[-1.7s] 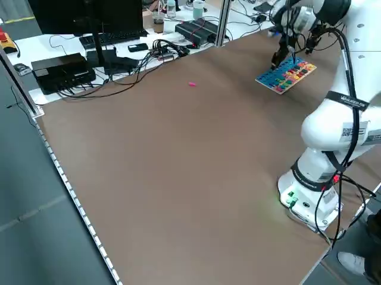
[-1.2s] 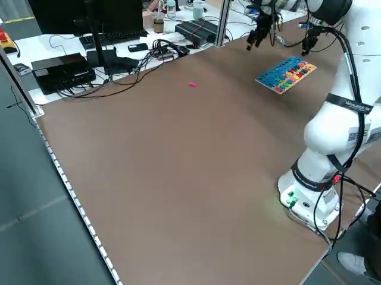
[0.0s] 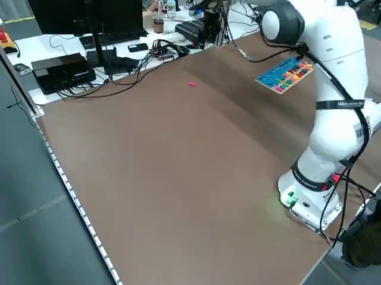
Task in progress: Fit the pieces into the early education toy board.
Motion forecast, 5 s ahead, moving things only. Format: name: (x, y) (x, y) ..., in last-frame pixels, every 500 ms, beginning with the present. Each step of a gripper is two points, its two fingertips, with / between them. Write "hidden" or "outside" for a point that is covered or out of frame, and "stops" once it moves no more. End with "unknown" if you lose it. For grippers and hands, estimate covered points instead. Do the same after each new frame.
robot's left gripper: (213, 41)/(202, 47) (201, 61)/(192, 67) (198, 68)/(189, 73) (197, 73)/(190, 78) (196, 77)/(191, 81) (195, 79)/(192, 83) (195, 80)/(192, 84) stops
robot's right gripper: (300, 59)/(298, 60) (300, 59)/(297, 60) (299, 60)/(297, 61) (300, 59)/(298, 60) (300, 59)/(297, 60) (300, 60)/(296, 61) (301, 59)/(296, 61) (305, 48)/(300, 49) (330, 11)/(324, 13) outside outside

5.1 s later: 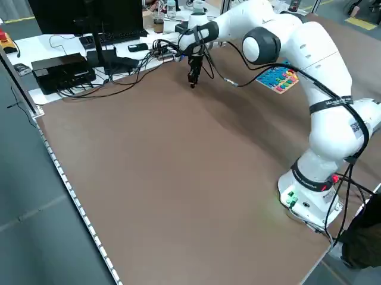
small pink puzzle piece: (192, 84) (192, 84) (192, 84) (193, 84) (194, 84) (194, 84) (194, 84) (194, 84) (197, 79) (201, 74) (204, 69)
robot's left gripper: (195, 83)/(192, 86) (194, 82)/(192, 86) (195, 82)/(192, 85) (195, 81)/(193, 85) (196, 80)/(193, 84) (197, 80)/(194, 84) (196, 81)/(194, 84) (196, 81)/(194, 85) (196, 82)/(194, 84) (195, 82)/(194, 83) (206, 68)/(205, 69)

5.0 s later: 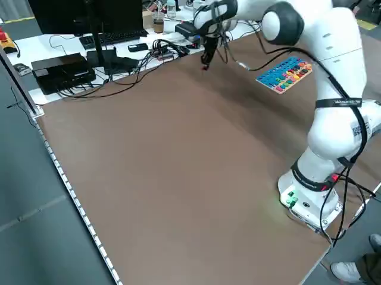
small pink puzzle piece: (204, 69) (232, 69) (260, 69) (269, 73) (272, 76) (271, 75) (271, 76) (271, 78) (272, 80) (272, 81) (272, 83)
robot's left gripper: (206, 68)/(205, 69) (237, 62)/(236, 63) (262, 68)/(261, 69) (273, 78)/(272, 79) (272, 77)/(271, 78) (271, 74)/(270, 75) (271, 76)/(270, 77) (270, 77)/(269, 78) (271, 80)/(270, 81) stops

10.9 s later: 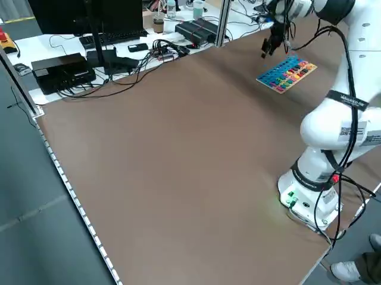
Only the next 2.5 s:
robot's left gripper: (269, 55)/(263, 58) (251, 31)/(238, 33) (237, 13)/(222, 16) (237, 3)/(220, 8) (240, 1)/(222, 6) (239, 5)/(221, 10)

